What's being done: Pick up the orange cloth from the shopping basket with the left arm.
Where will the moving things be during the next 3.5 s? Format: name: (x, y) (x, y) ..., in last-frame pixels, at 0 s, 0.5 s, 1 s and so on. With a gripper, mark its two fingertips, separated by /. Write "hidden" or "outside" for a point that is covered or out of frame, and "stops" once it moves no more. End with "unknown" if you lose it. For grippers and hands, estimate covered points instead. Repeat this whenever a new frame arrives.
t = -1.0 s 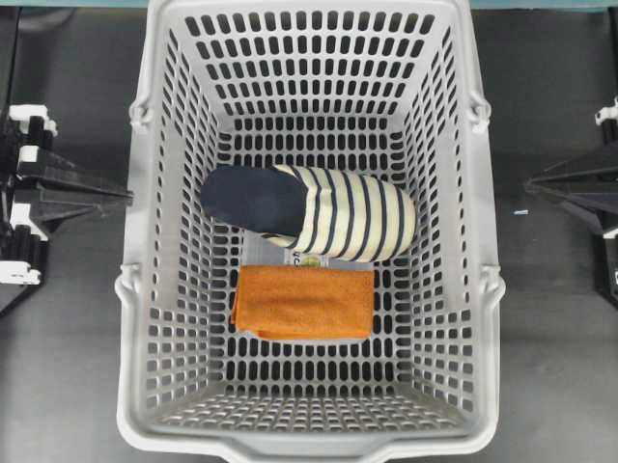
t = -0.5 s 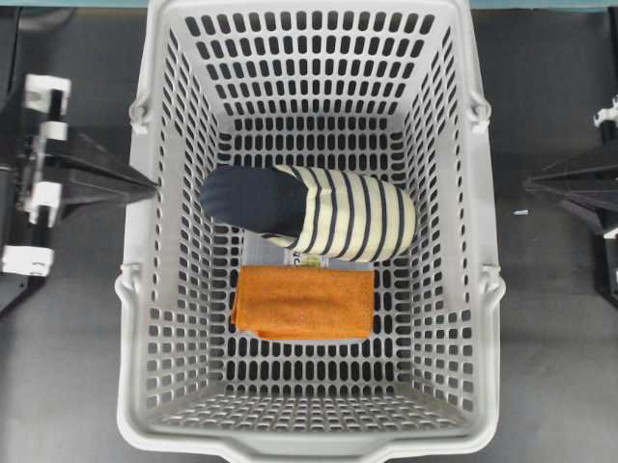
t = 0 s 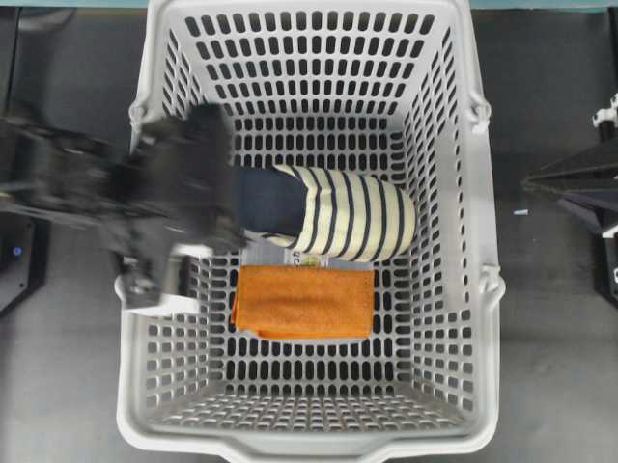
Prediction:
orange cloth: (303, 303) (303, 303) (303, 303) (303, 303) (304, 304) (305, 284) (300, 254) (296, 249)
left gripper: (230, 228)/(227, 241) (293, 235)/(292, 292) (303, 247)/(296, 316) (304, 260)/(296, 330) (303, 288)/(299, 315) (302, 271)/(300, 286) (303, 236)/(301, 249) (302, 231)/(300, 245)

